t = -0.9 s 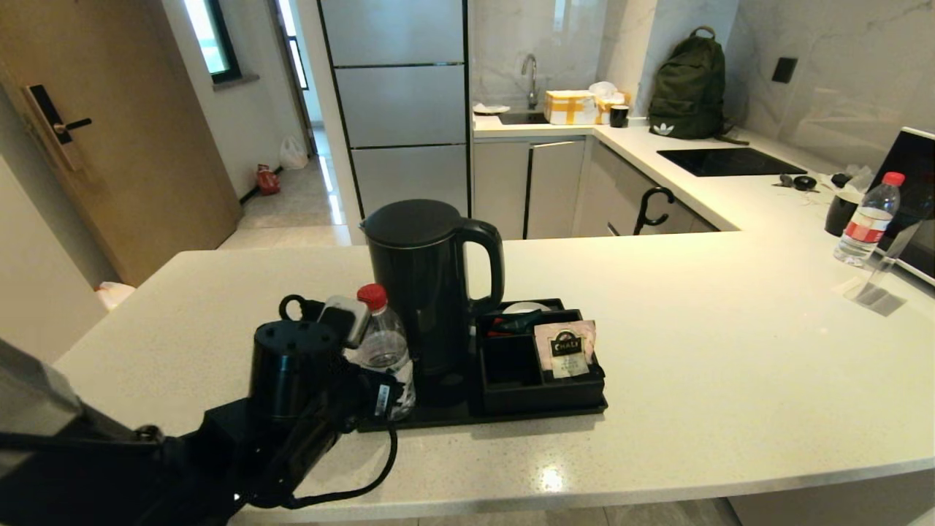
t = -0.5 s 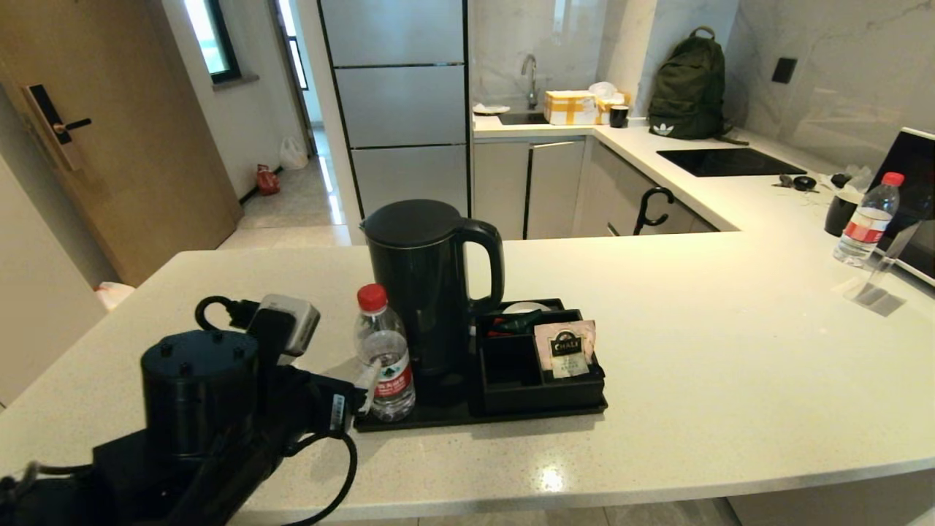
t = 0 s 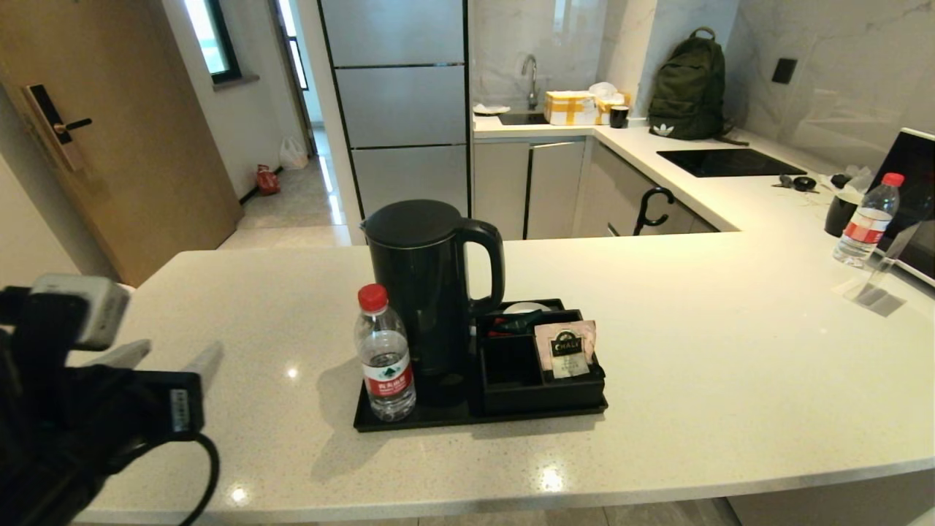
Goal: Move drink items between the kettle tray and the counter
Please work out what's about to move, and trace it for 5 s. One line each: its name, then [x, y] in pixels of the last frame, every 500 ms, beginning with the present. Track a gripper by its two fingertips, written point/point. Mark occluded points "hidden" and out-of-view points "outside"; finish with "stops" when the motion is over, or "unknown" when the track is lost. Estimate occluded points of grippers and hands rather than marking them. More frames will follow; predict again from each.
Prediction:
robot's left gripper: [148, 342]/[219, 346] outside outside outside outside stops

